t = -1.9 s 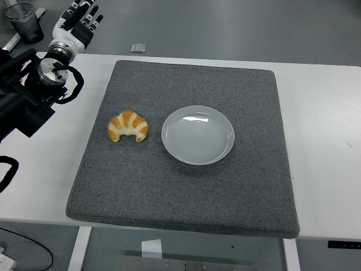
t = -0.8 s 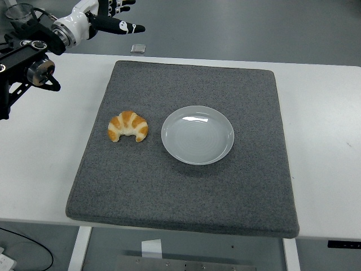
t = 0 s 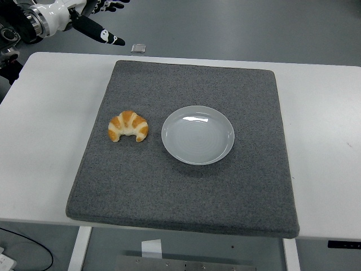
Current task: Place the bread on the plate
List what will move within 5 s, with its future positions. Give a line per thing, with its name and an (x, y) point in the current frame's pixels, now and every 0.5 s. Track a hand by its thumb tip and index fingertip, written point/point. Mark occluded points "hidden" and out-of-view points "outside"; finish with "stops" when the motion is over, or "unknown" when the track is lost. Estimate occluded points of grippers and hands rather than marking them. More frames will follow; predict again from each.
croissant bread: (128, 125) (128, 125) (128, 125) (128, 125) (128, 125) (128, 125) (128, 125) (128, 125) (128, 124) (127, 122) (132, 104)
black and white robot hand: (125, 43)/(129, 0) (127, 87)/(150, 45) (114, 111)/(145, 76) (113, 128)/(148, 97) (123, 135)/(158, 107) (123, 139)/(157, 112) (121, 142)/(155, 115) (125, 141)/(156, 116) (131, 136)/(150, 124) (131, 132)/(148, 123) (135, 114)/(153, 105)

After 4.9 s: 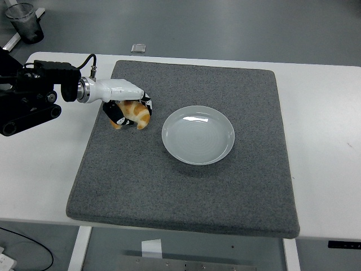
croissant bread: (130, 113) (137, 73) (149, 50) (172, 55) (198, 90) (200, 117) (192, 128) (189, 134) (187, 136) (185, 138) (188, 133)
black and white robot hand: (134, 123)/(151, 114) (141, 84)/(160, 73) (153, 63)/(174, 51) (176, 68)/(197, 57) (200, 102)/(221, 94) (202, 127)/(222, 121) (194, 137)/(213, 132) (191, 142)/(210, 137) (189, 144)/(208, 139) (188, 145)/(206, 140) (185, 145)/(215, 133)

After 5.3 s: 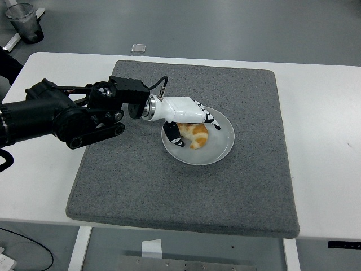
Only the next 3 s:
black and white robot hand: (184, 146)/(220, 129) (193, 136)/(234, 113) (196, 48)/(208, 1) outside outside (106, 0)/(91, 0) (107, 5)/(92, 3)

